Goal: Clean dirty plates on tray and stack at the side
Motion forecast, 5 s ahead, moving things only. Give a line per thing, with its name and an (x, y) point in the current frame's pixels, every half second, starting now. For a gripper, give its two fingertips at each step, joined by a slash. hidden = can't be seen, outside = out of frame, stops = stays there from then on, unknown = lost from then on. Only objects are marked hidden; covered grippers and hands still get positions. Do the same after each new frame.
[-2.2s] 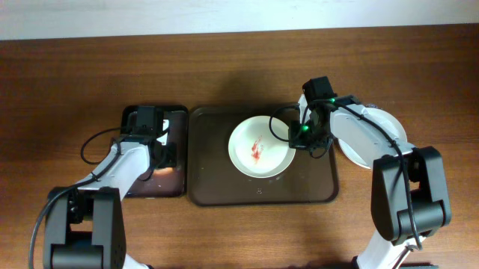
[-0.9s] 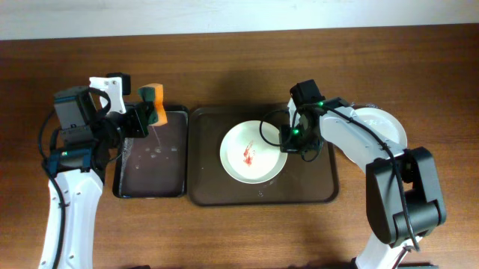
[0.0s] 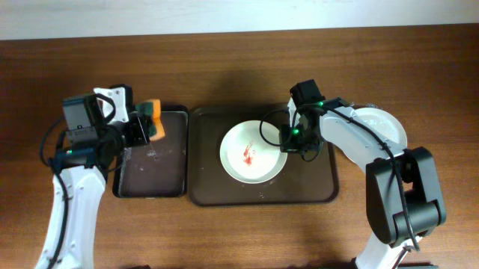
white plate with red stain: (253, 152) (248, 152) (248, 153) (247, 154) (244, 157) (242, 160) (240, 160) (240, 160) (261, 140) (276, 120) (277, 103)
orange and green sponge: (152, 120) (179, 149) (223, 150) (251, 153) (246, 160) (242, 165) (239, 164) (205, 147) (183, 152) (165, 155) (165, 150)
robot's left gripper: (150, 121)/(150, 121) (178, 147)/(178, 147) (242, 137)/(242, 137) (248, 153)/(248, 153) (231, 150)/(231, 150) (242, 165)/(242, 165) (237, 163)/(237, 163) (204, 146)/(204, 146) (158, 153)/(158, 153) (163, 150)/(163, 150) (161, 149)/(161, 149)
robot's right gripper: (285, 149)/(285, 149) (279, 149)/(279, 149) (279, 149)/(280, 149) (280, 151)/(280, 151) (280, 151)/(283, 151) (273, 153)/(282, 153) (272, 161)/(273, 161) (272, 159)/(272, 159) (286, 151)/(286, 151) (316, 115)/(317, 115) (306, 103)/(306, 103)

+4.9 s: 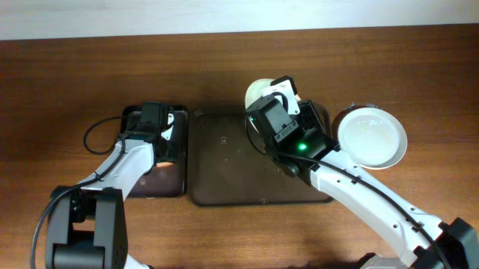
white plate with red stain: (274, 105) (291, 104) (344, 106) (364, 115) (367, 125) (370, 135) stops
robot's left gripper: (163, 150)/(163, 150) (161, 149)/(161, 149) (144, 142)/(171, 141) (144, 147)/(173, 144) (130, 171)/(165, 159) (121, 175)/(160, 169) (117, 178)/(158, 173) (117, 179)/(158, 173) (117, 179)/(158, 173) (117, 179)/(158, 173) (106, 162)/(151, 161)
robot's right gripper: (304, 104)/(304, 104) (308, 101)/(308, 101) (379, 115)/(379, 115) (399, 133)/(411, 143) (321, 146)/(354, 153) (329, 153)/(369, 154) (332, 160)/(372, 161) (343, 160)/(384, 158) (329, 166)/(368, 159) stops

